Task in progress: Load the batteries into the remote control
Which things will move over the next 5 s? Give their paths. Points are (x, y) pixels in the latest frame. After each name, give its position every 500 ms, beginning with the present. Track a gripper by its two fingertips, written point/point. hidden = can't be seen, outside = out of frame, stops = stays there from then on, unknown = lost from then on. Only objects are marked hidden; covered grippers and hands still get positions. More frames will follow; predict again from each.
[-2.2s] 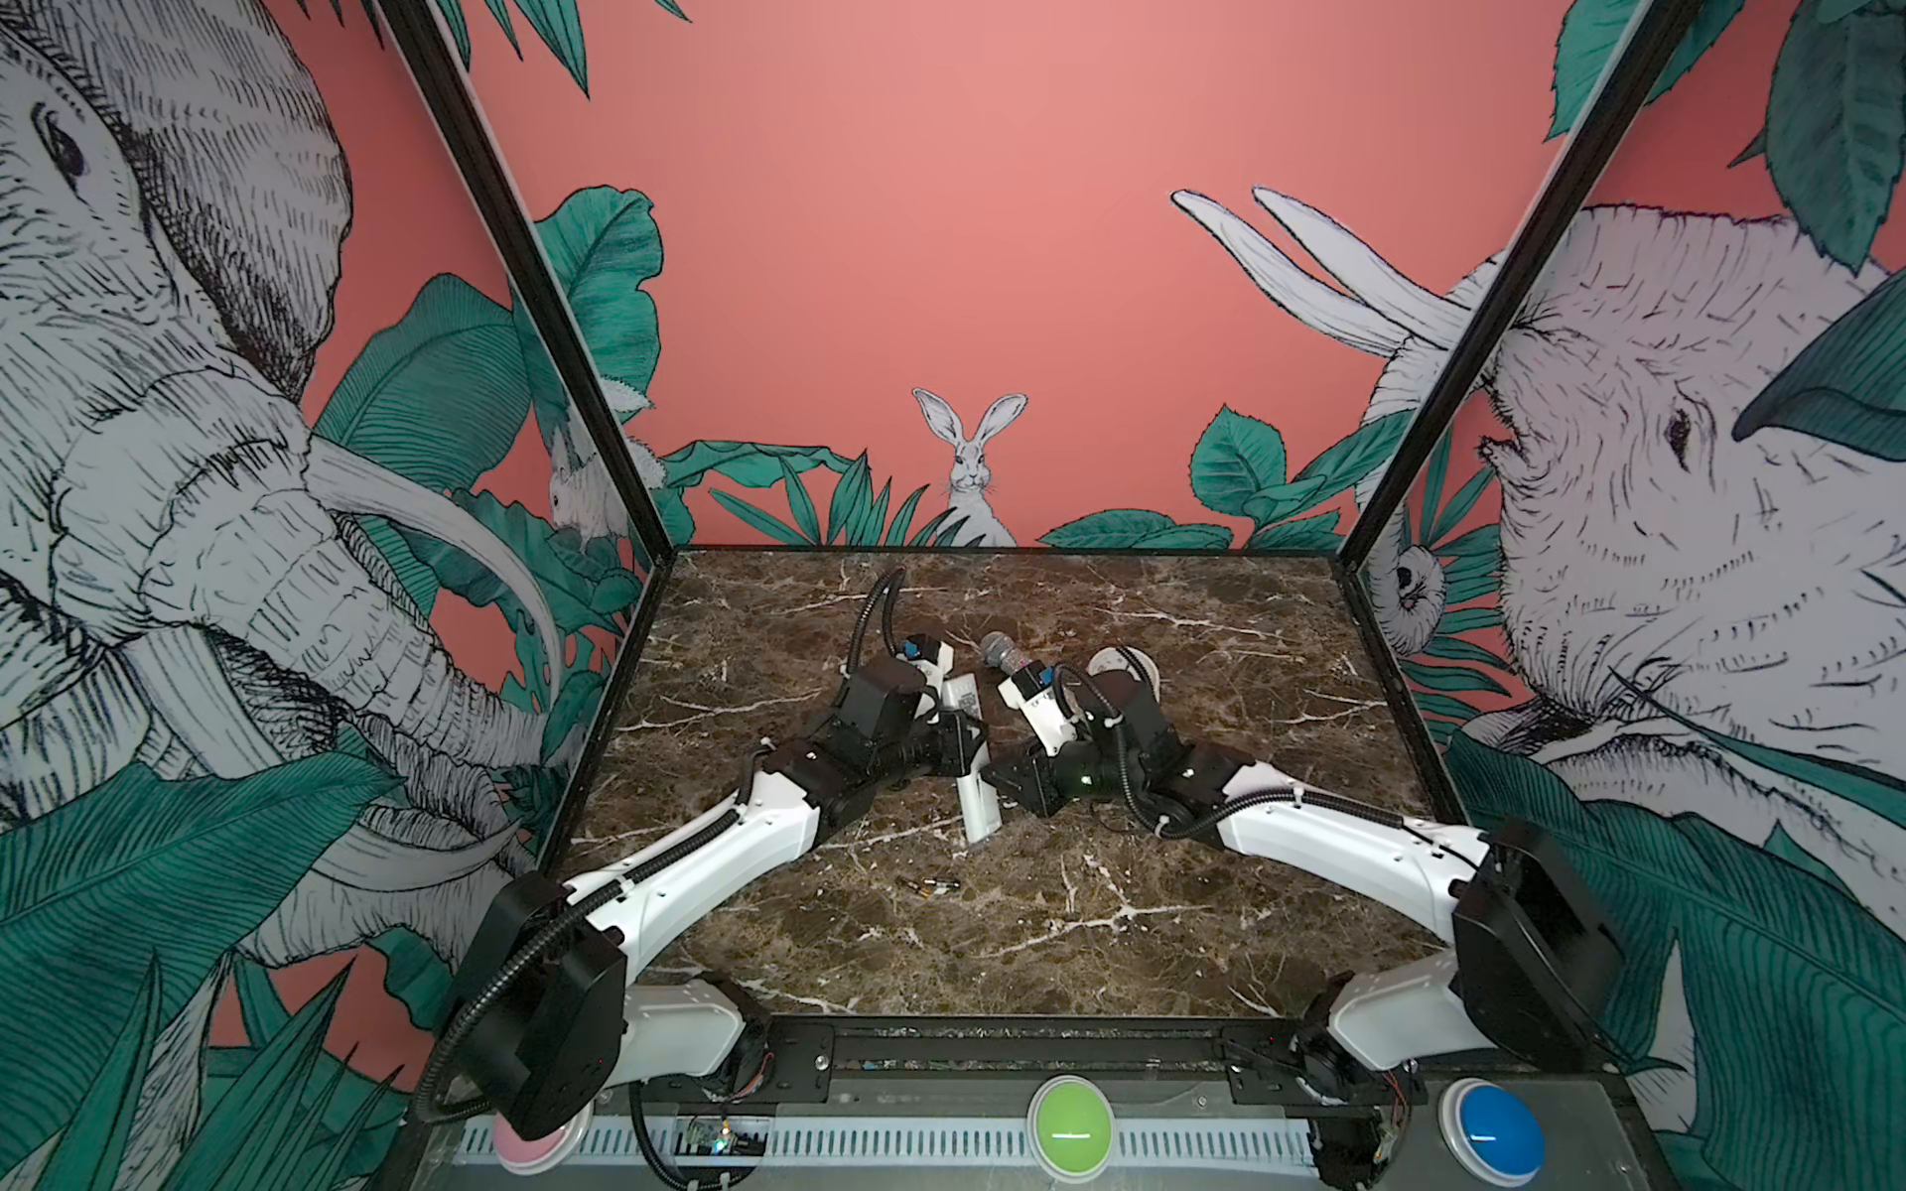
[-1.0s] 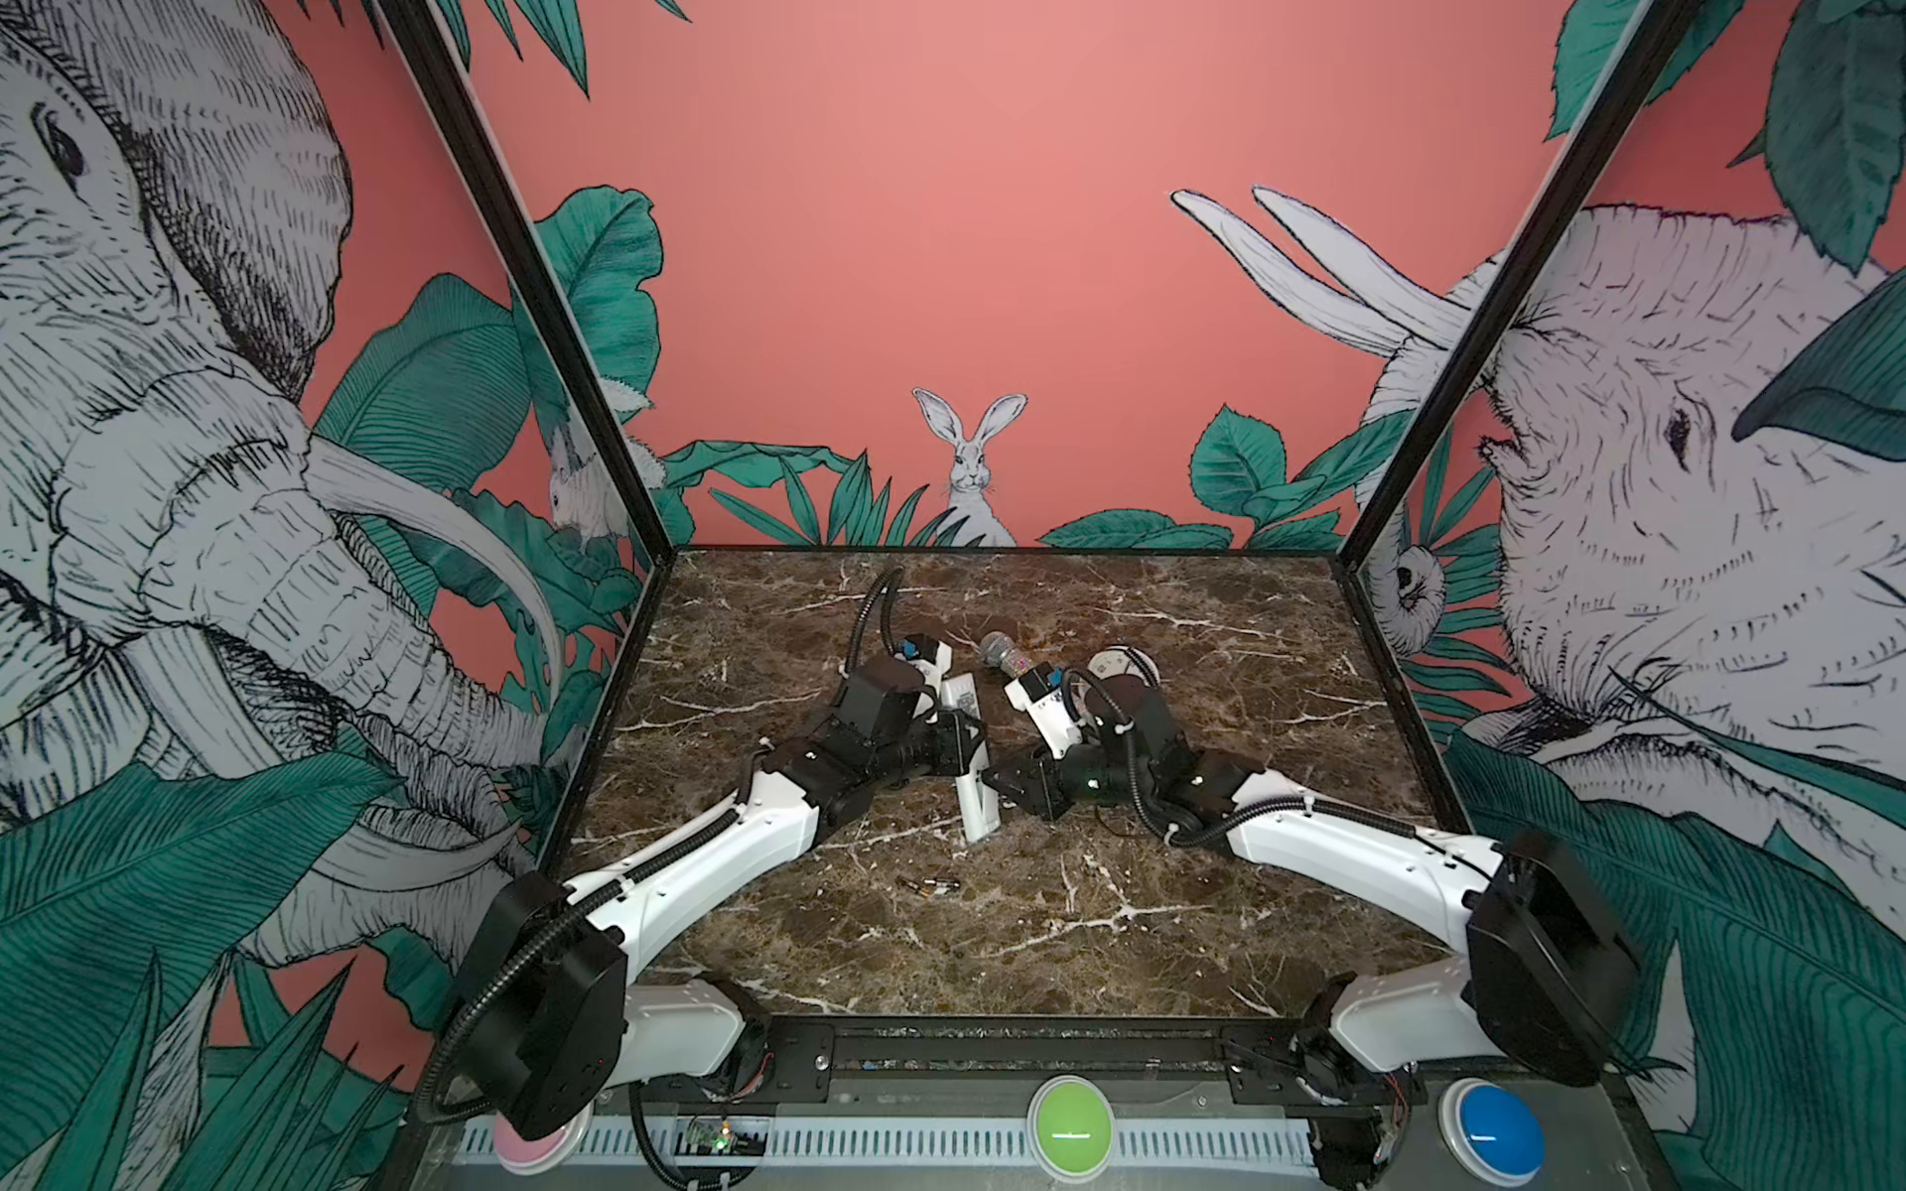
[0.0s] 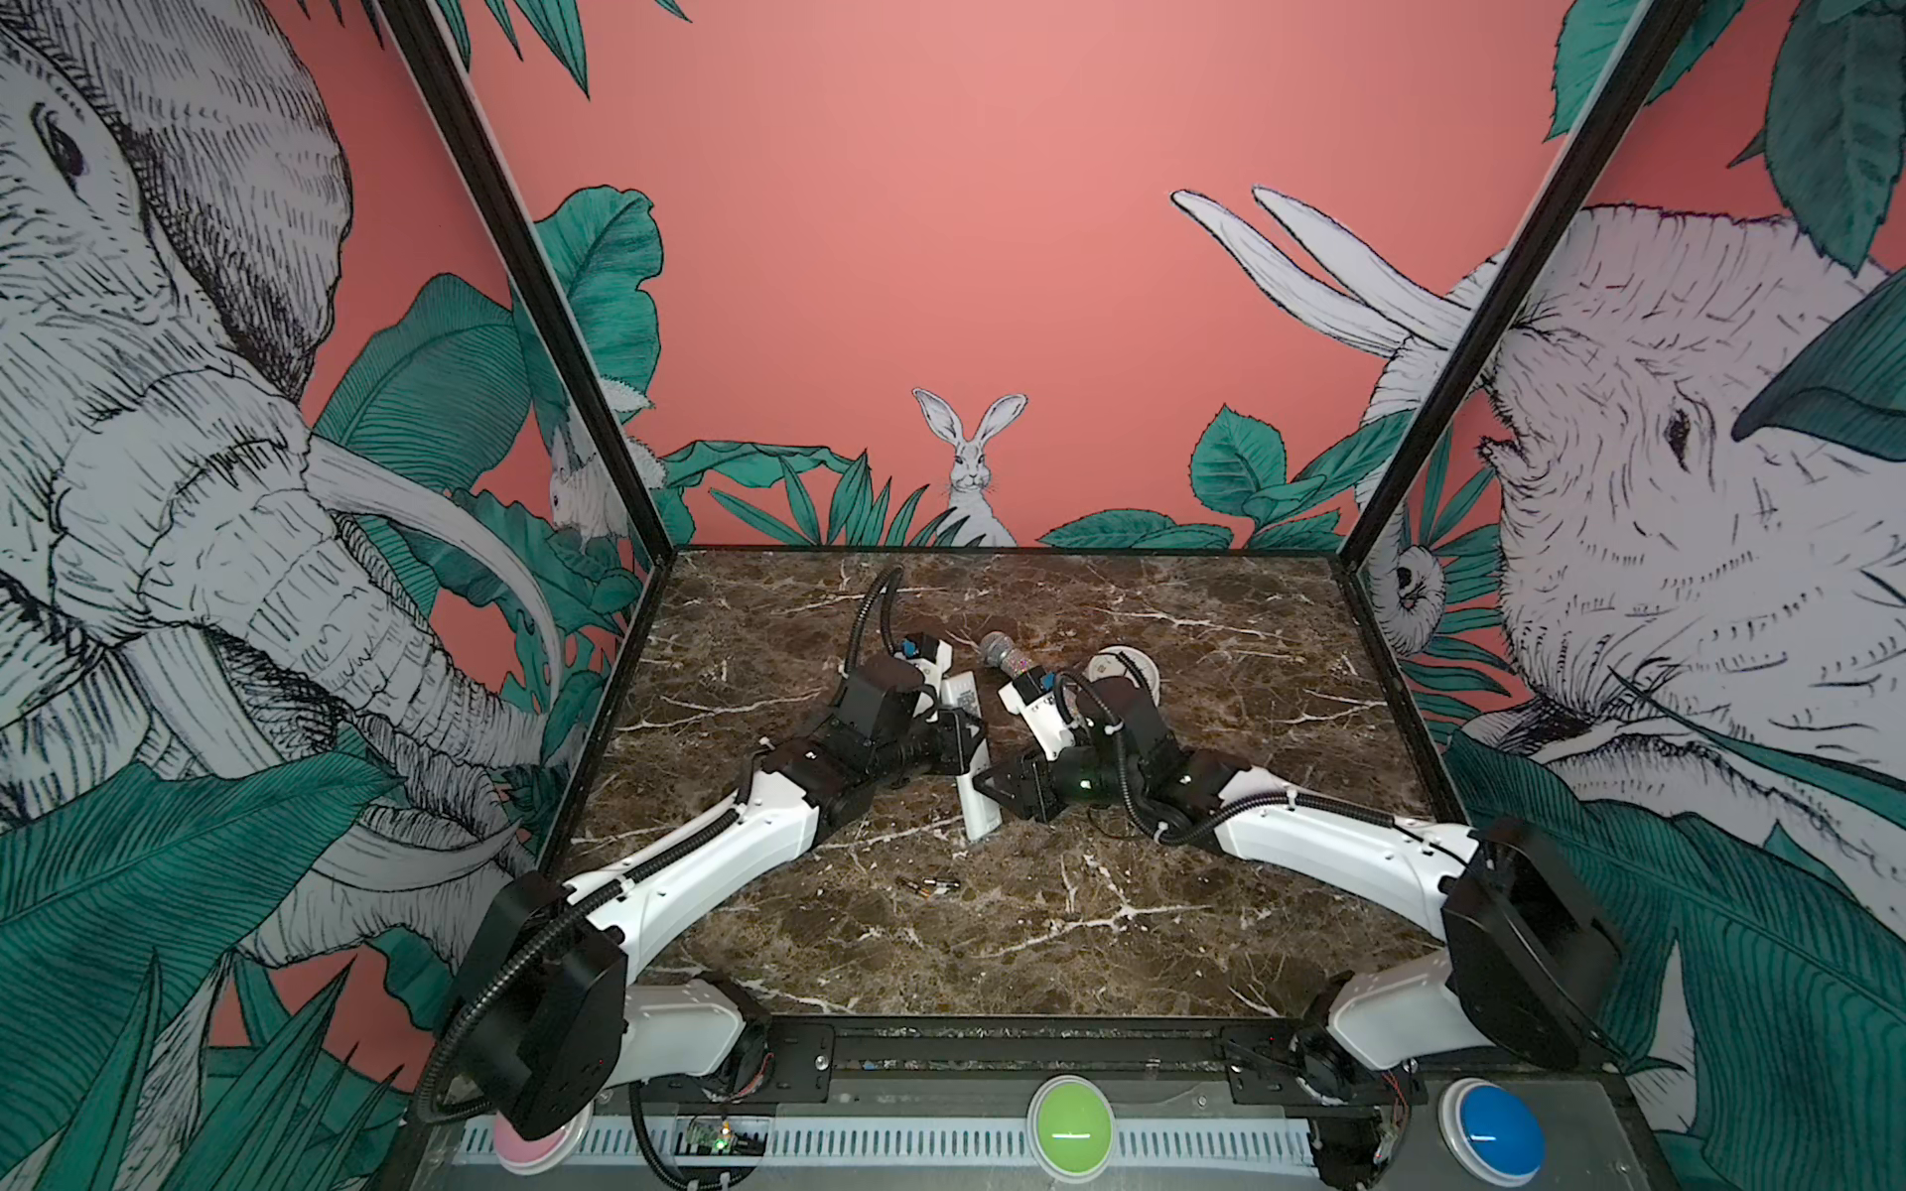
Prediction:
white remote control: (971, 756) (970, 755) (968, 753) (968, 753) (966, 755) (954, 759) (939, 762) (936, 758) (902, 753) (854, 748) (838, 763)
white battery cover: (983, 807) (982, 806) (980, 804) (982, 804) (986, 801) (1019, 816) (1063, 845) stops
robot's left gripper: (975, 727)/(986, 727) (975, 727)/(986, 727) (974, 727)/(985, 727) (974, 727)/(984, 727) (973, 727)/(983, 726) (956, 730)/(967, 728) (944, 736)/(954, 735) (943, 728)/(953, 728) (927, 724)/(936, 723) (855, 721)/(864, 718) (831, 741)/(839, 736)
robot's right gripper: (974, 784)/(991, 774) (972, 785)/(987, 775) (974, 784)/(985, 777) (975, 783)/(986, 777) (981, 780)/(991, 774) (1014, 805)/(1025, 798) (1053, 826)/(1068, 820) (1076, 838)/(1097, 831) (1060, 830)/(1090, 818) (997, 856)/(1025, 825) (946, 883)/(967, 848)

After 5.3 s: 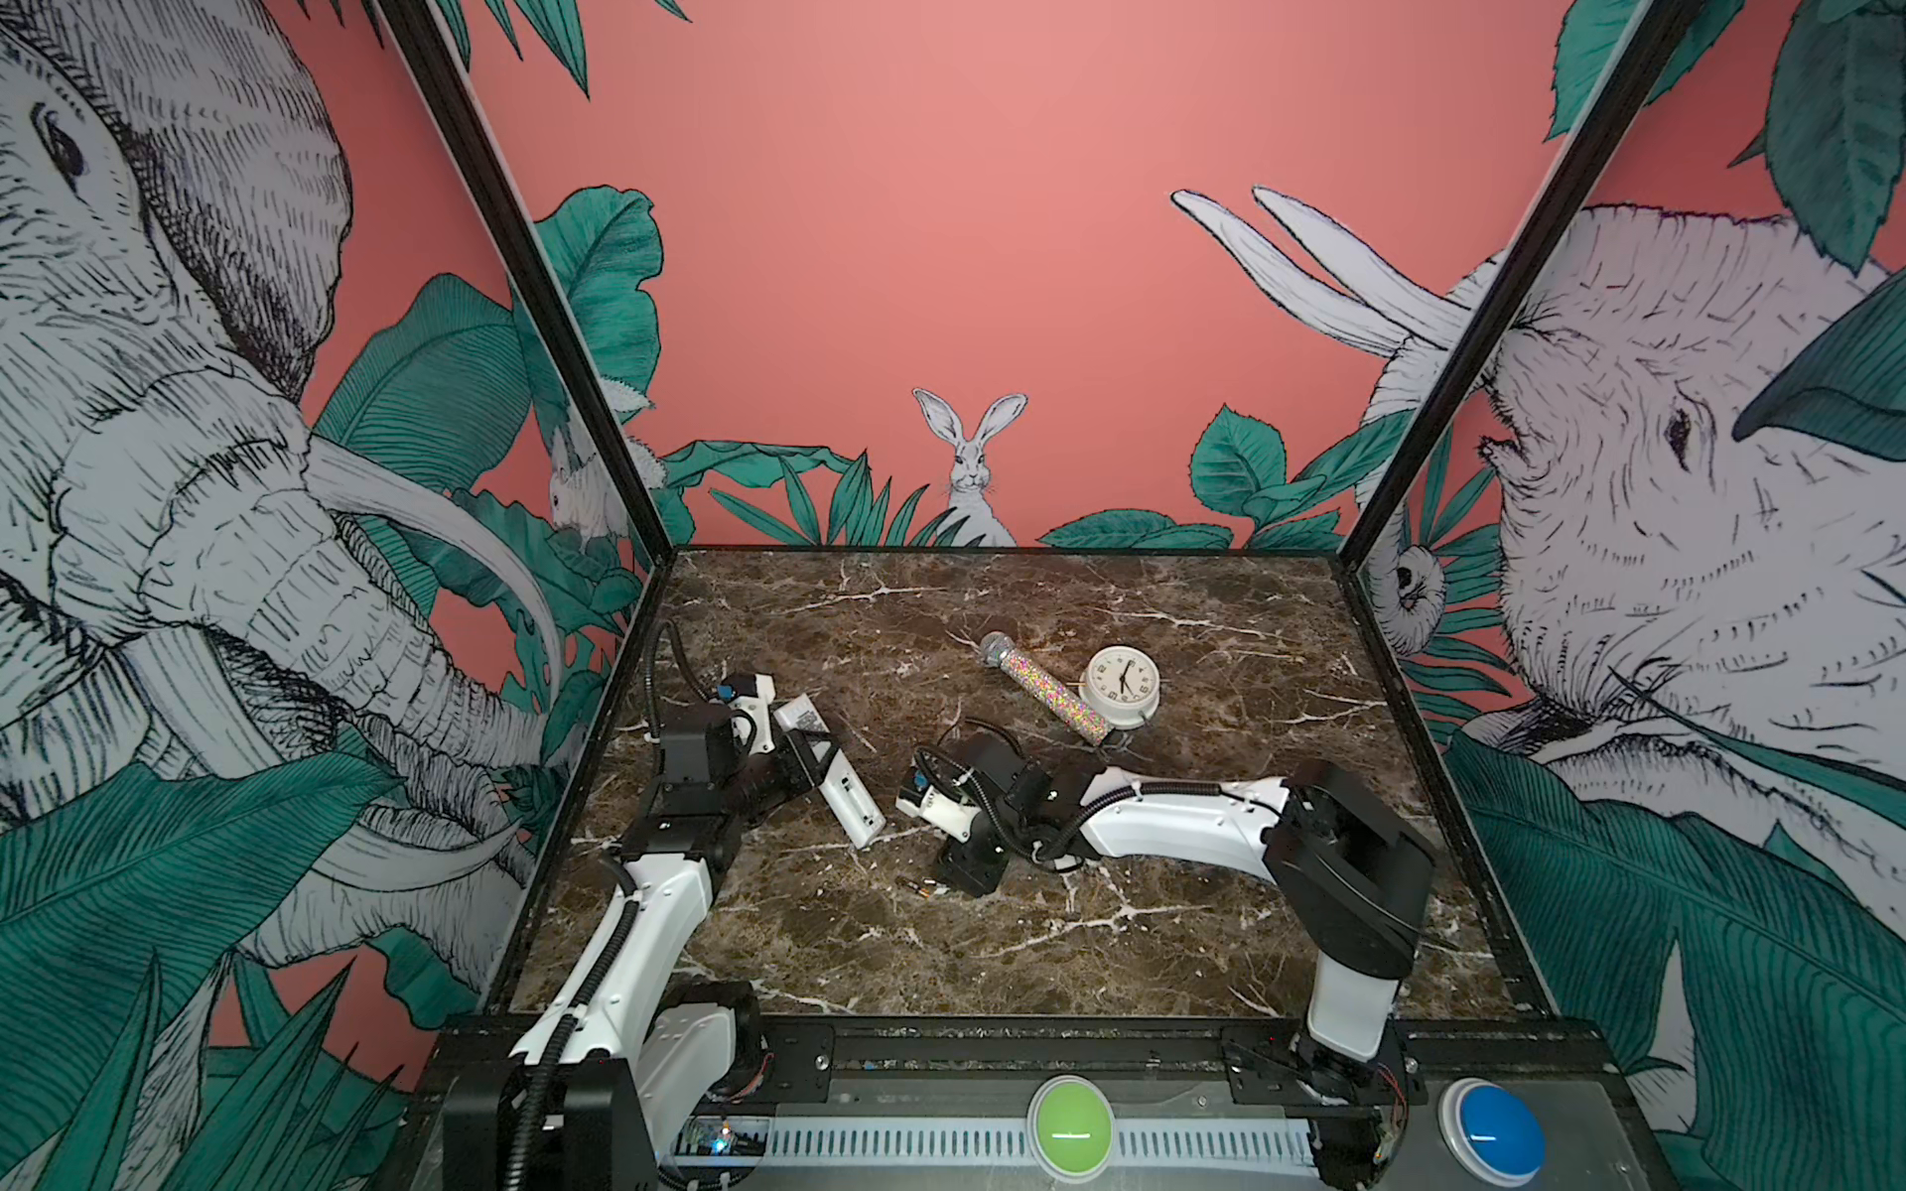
white remote control: (828, 771) (828, 771) (828, 771) (831, 771) (839, 771) (848, 776) (854, 775) (857, 776) (860, 779) (871, 773) (890, 756)
robot's left gripper: (829, 745)/(838, 740) (827, 744)/(835, 739) (827, 743)/(835, 739) (827, 743)/(836, 739) (841, 744)/(848, 741) (852, 749)/(859, 746) (860, 749)/(866, 745) (859, 751)/(866, 747) (864, 754)/(871, 751) (876, 744)/(883, 742) (894, 728)/(900, 727)
robot's right gripper: (933, 879)/(951, 845) (939, 894)/(952, 866) (940, 890)/(950, 869) (944, 879)/(949, 869) (976, 874)/(980, 870) (1006, 886)/(1010, 882) (1005, 884)/(1022, 869) (1002, 876)/(1014, 864) (1004, 872)/(1007, 868) (1009, 864)/(1012, 860) (989, 798)/(991, 794)

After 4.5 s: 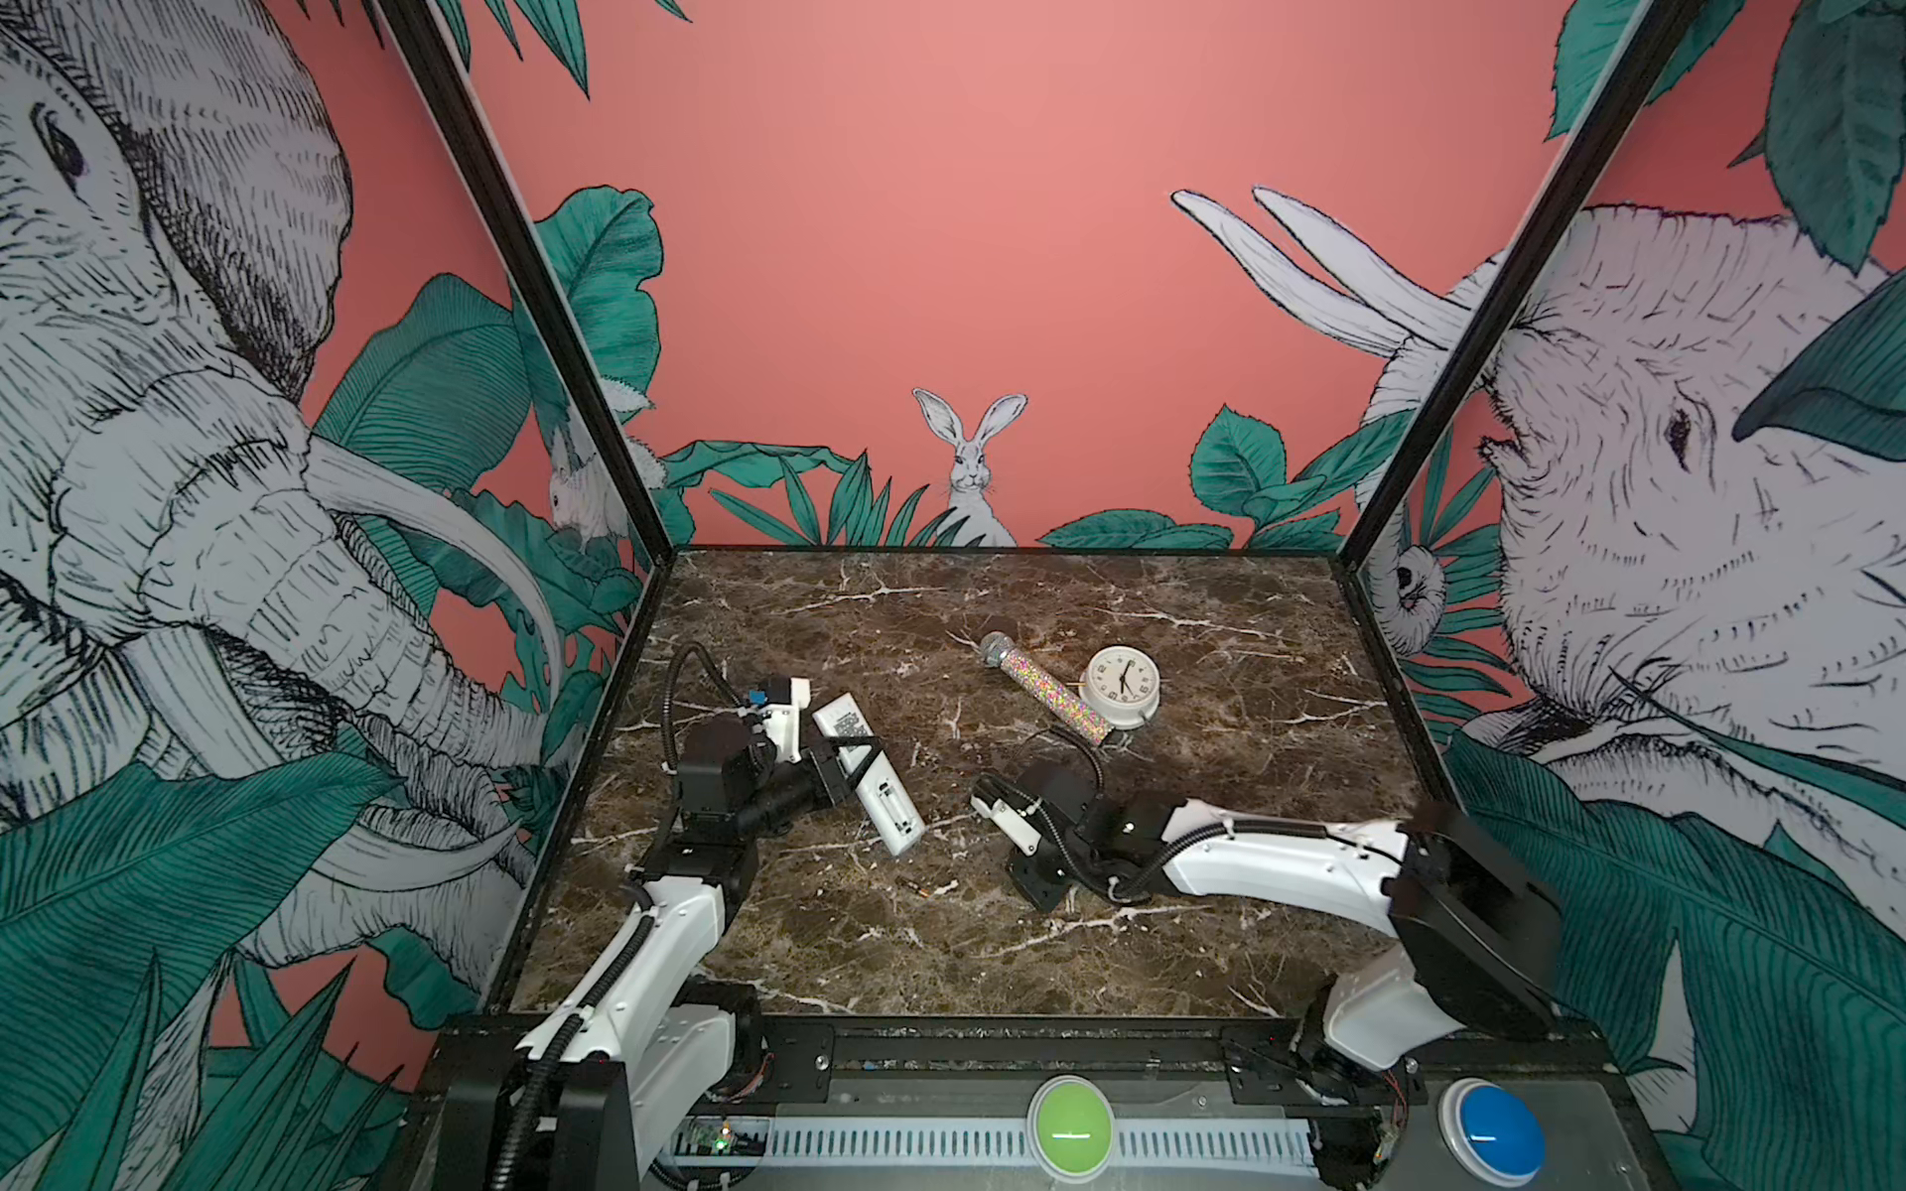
white remote control: (870, 774) (889, 757) (906, 749) (914, 744) (914, 744) (914, 744) (912, 743) (911, 741) (915, 747) (921, 755) (928, 764)
robot's left gripper: (875, 746)/(882, 744) (892, 729)/(898, 728) (919, 721)/(924, 720) (922, 714)/(927, 713) (923, 712)/(927, 711) (922, 711)/(927, 710) (921, 710)/(926, 709) (920, 710)/(925, 708) (921, 705)/(926, 704) (927, 710)/(932, 709) (941, 728)/(946, 728)
robot's right gripper: (1010, 867)/(1013, 864) (991, 803)/(994, 799) (950, 762)/(952, 758) (935, 760)/(938, 757) (928, 764)/(931, 760) (928, 761)/(931, 758) (930, 769)/(932, 766) (928, 774)/(938, 763) (928, 780)/(945, 759) (951, 811)/(967, 776) (990, 839)/(992, 810)

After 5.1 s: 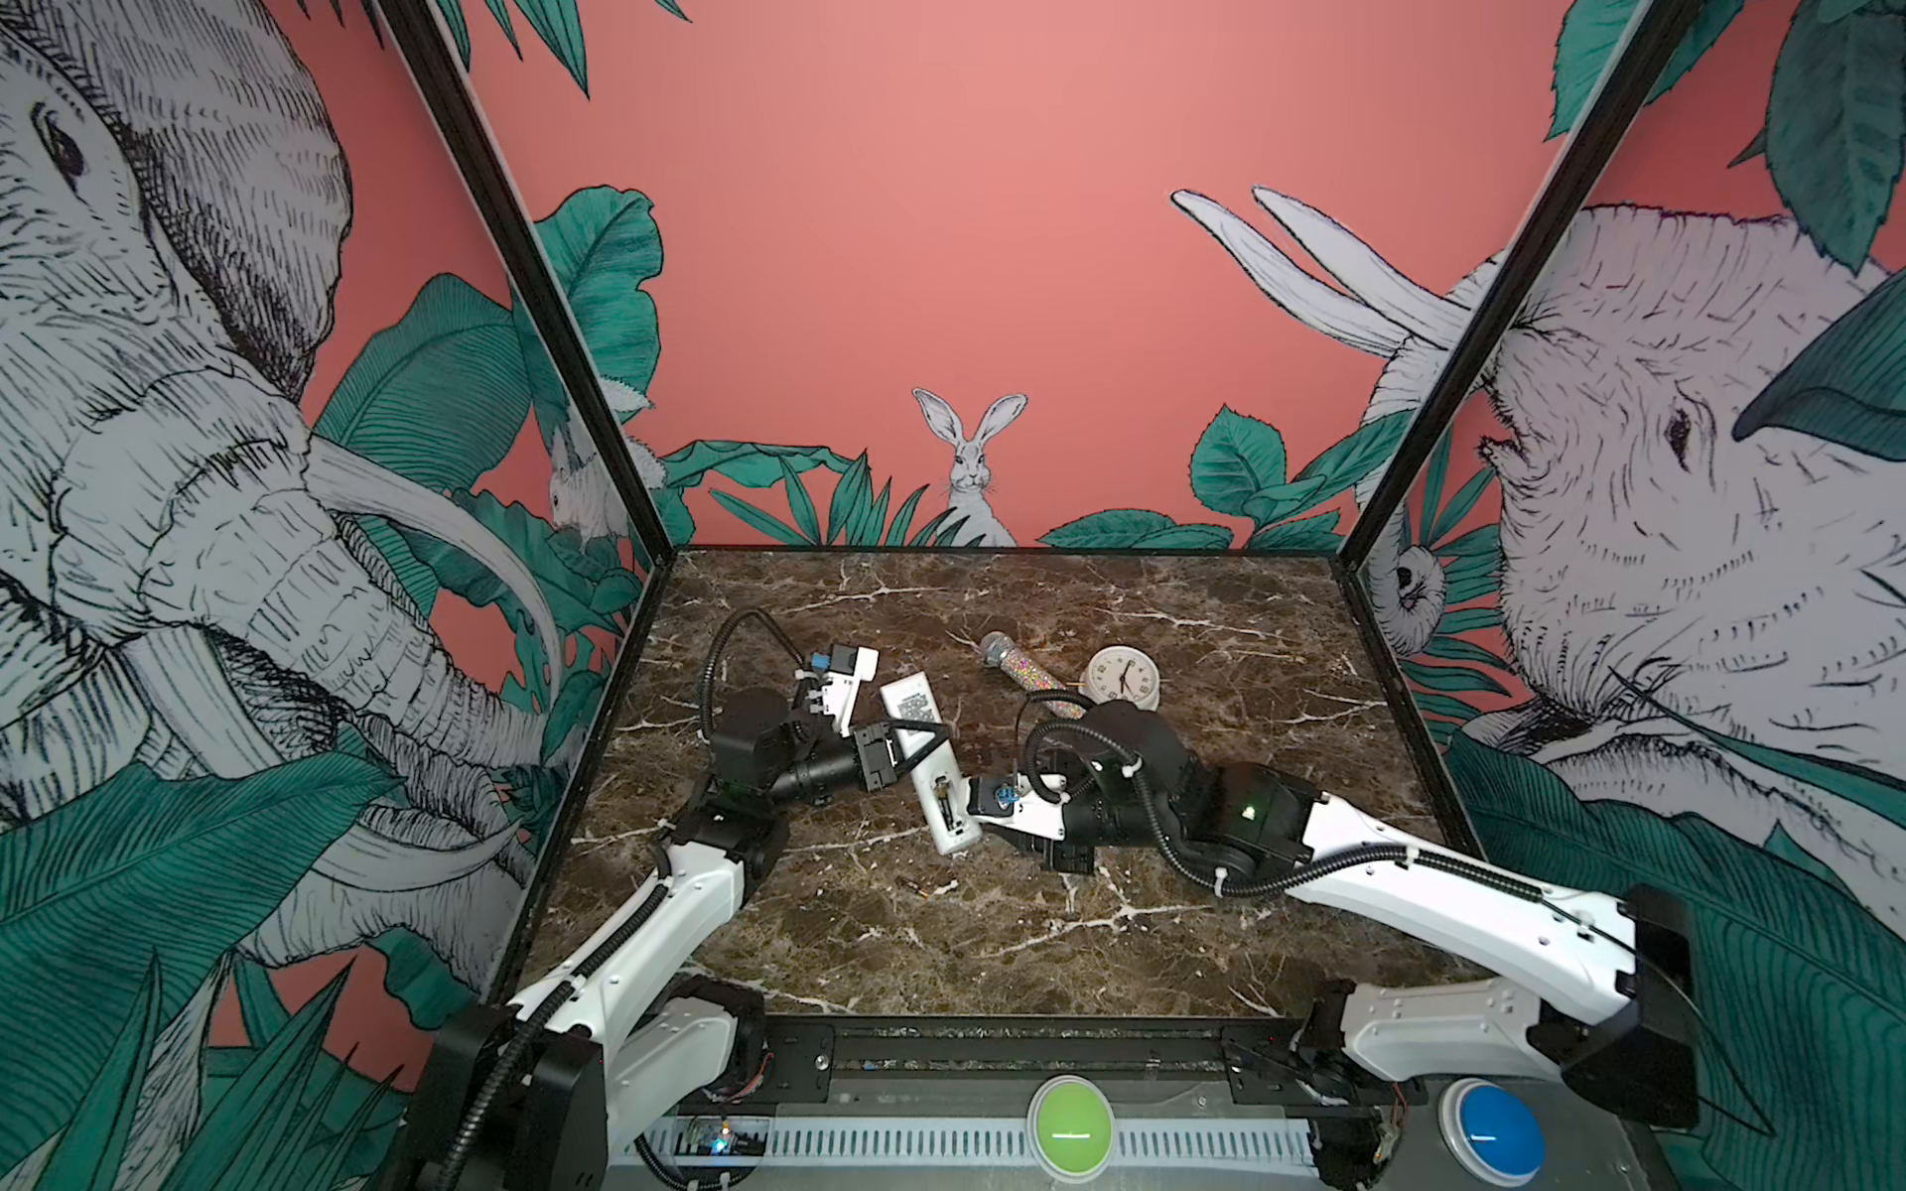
white remote control: (929, 765) (932, 772) (932, 774) (932, 774) (932, 774) (932, 775) (929, 777) (918, 773) (877, 758) (824, 764) (801, 764)
small dark battery: (944, 804) hidden hidden hidden hidden hidden hidden hidden (896, 792) (847, 795) (827, 791)
robot's left gripper: (943, 733)/(947, 733) (946, 742)/(950, 743) (946, 743)/(950, 743) (946, 743)/(950, 744) (946, 743)/(950, 743) (944, 743)/(948, 743) (942, 746)/(947, 746) (939, 749)/(944, 749) (884, 731)/(891, 728) (817, 738)/(825, 732) (798, 735)/(805, 729)
robot's right gripper: (985, 830)/(987, 803) (956, 819)/(955, 798) (949, 820)/(948, 803) (948, 815)/(947, 799) (943, 814)/(942, 798) (939, 812)/(938, 800) (936, 820)/(935, 812) (934, 826)/(933, 808) (966, 855)/(974, 807) (928, 888)/(941, 848) (894, 896)/(900, 858)

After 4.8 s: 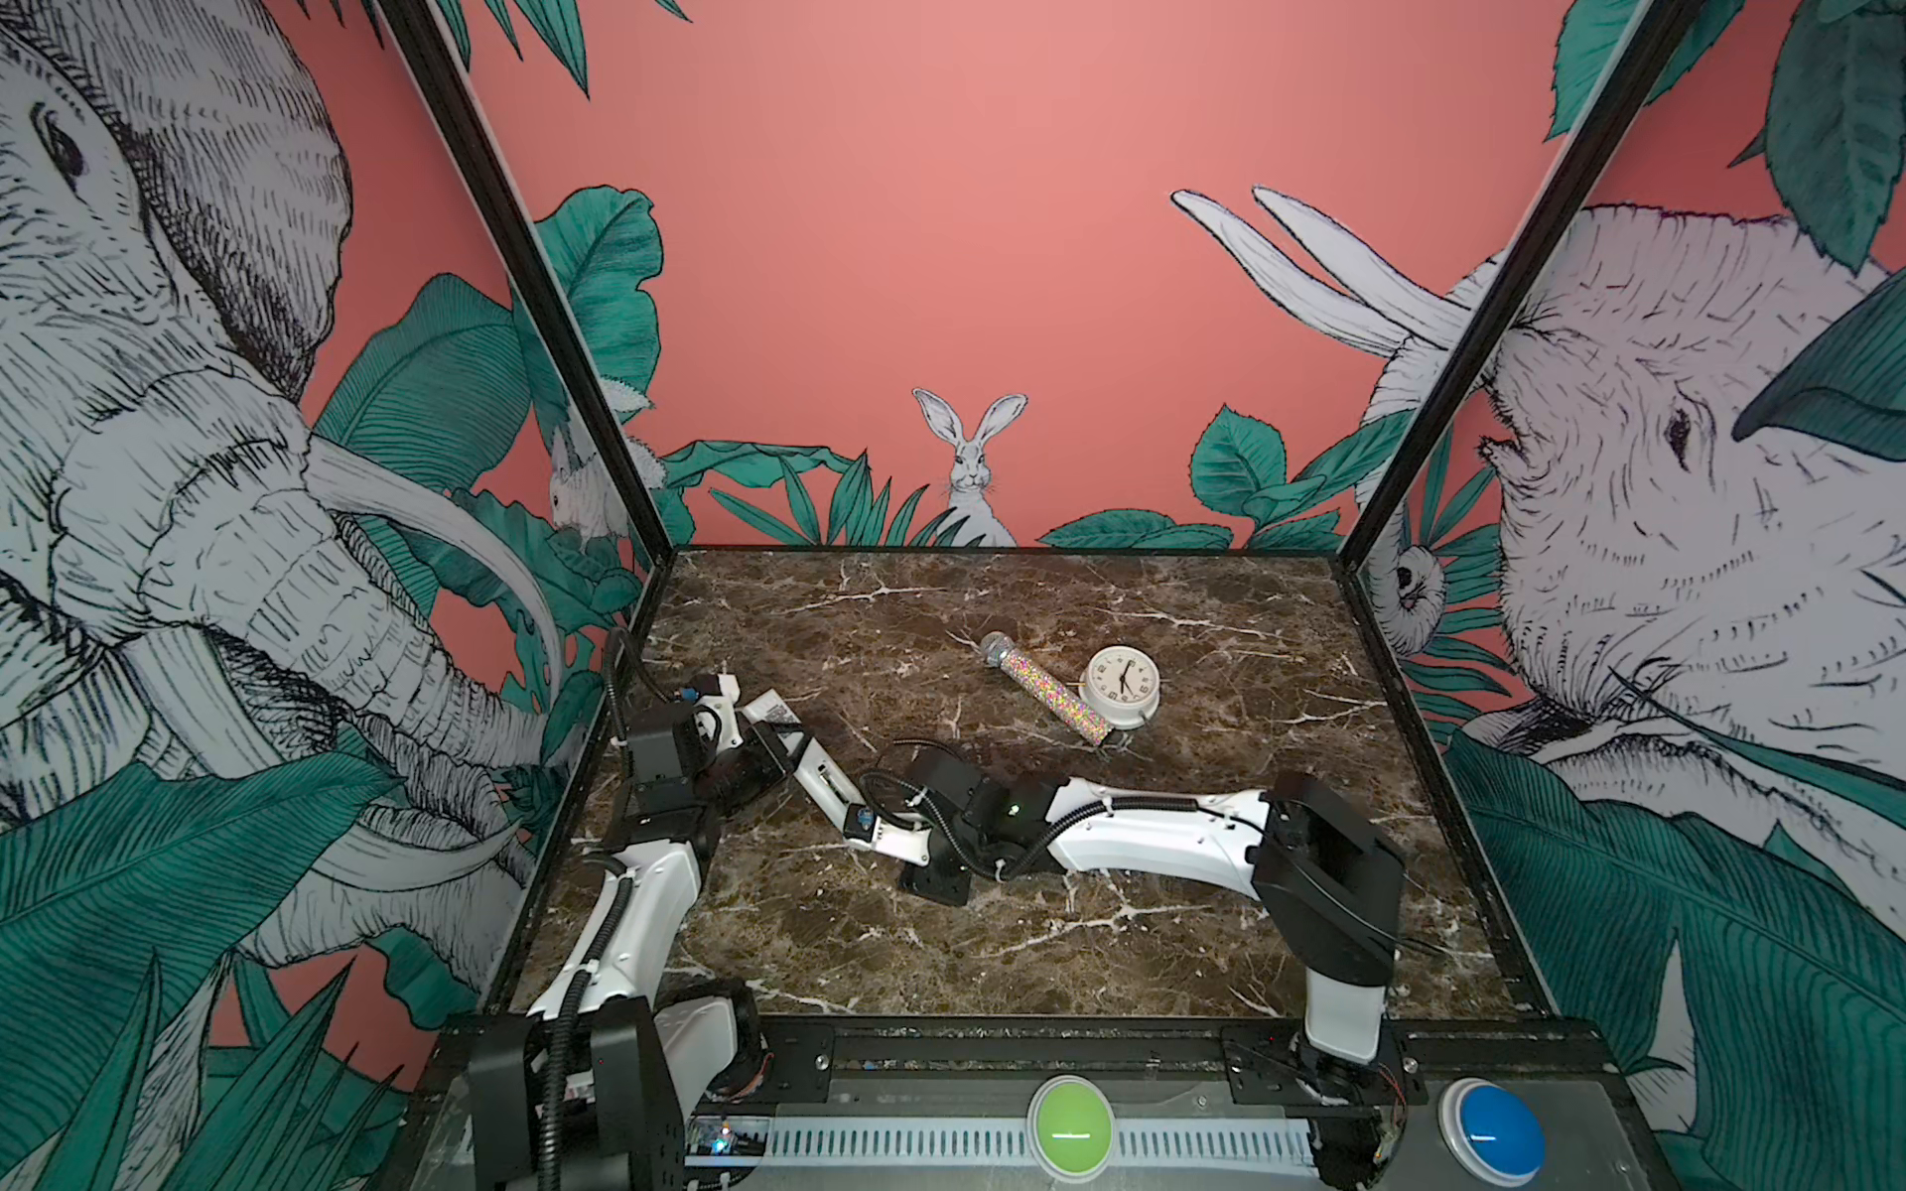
small dark battery: (911, 884) hidden hidden hidden hidden (992, 914) stops
robot's right gripper: (898, 891)/(907, 853) (903, 905)/(908, 874) (908, 896)/(909, 884) (976, 922)/(975, 918) (986, 924)/(985, 907) (995, 931)/(994, 895) (986, 858)/(1022, 829) (987, 843)/(1032, 860) (980, 902)/(1016, 920) stops

